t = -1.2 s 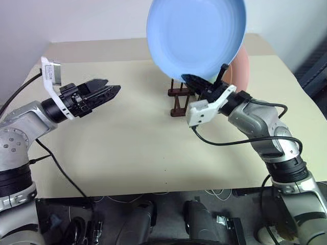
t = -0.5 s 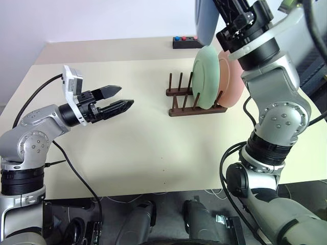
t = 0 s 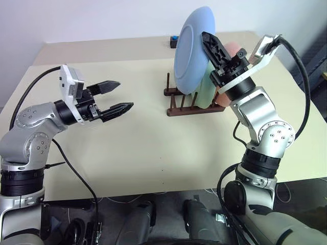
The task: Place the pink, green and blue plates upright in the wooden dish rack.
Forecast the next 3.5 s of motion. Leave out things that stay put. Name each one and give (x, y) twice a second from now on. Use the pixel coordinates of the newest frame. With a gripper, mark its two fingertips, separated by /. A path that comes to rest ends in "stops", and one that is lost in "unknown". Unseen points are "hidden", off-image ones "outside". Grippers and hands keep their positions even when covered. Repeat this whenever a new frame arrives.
blue plate: (194, 51) (181, 54) (181, 64) (181, 72) (180, 78) stops
right gripper: (202, 33)/(205, 32) (186, 39)/(190, 38) (183, 50)/(186, 50) (180, 61)/(183, 61) (173, 57)/(178, 56) (173, 54)/(188, 52) (206, 68)/(222, 52) (217, 100)/(232, 76)

